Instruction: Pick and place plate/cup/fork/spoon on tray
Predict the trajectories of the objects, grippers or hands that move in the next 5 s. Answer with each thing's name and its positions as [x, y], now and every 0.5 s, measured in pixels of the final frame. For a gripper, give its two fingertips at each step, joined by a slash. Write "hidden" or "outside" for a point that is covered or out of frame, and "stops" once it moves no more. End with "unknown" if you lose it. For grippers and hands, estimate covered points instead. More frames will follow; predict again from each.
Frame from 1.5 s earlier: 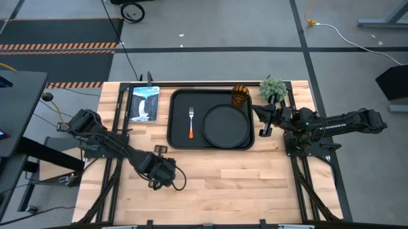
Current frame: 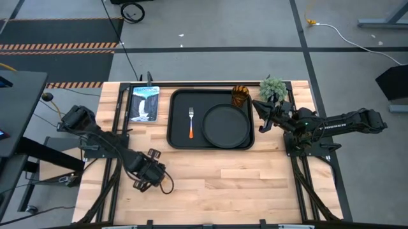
spoon with orange handle: hidden hidden [149, 175] [150, 174] [150, 174] [150, 174] [152, 170] [162, 153] [173, 133] [177, 125] [178, 122]
robot's left gripper: [155, 169]/[152, 175] [150, 168]/[147, 175] [150, 170]/[149, 174] [150, 171]/[149, 173] [150, 171]/[149, 173] [150, 171]/[149, 173] [151, 167]/[150, 169] [162, 146]/[160, 148] [177, 127]/[175, 128] [183, 120]/[181, 120] [182, 120]/[180, 120]

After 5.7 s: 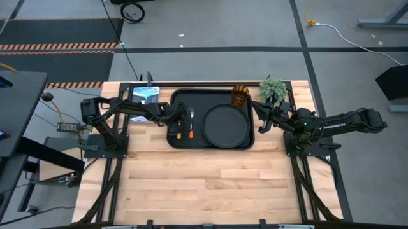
robot's left gripper: [184, 120]/[179, 121] [184, 121]/[179, 122] [186, 115]/[184, 122] [174, 121]/[174, 129] [159, 122]/[158, 129] [158, 124]/[157, 131] [163, 123]/[164, 130] [161, 119]/[162, 126] stops
robot's right gripper: [251, 102]/[251, 102] [251, 103]/[251, 102] [252, 103]/[252, 103] [260, 105]/[260, 105] [262, 108]/[262, 108] [261, 117]/[261, 117] stops

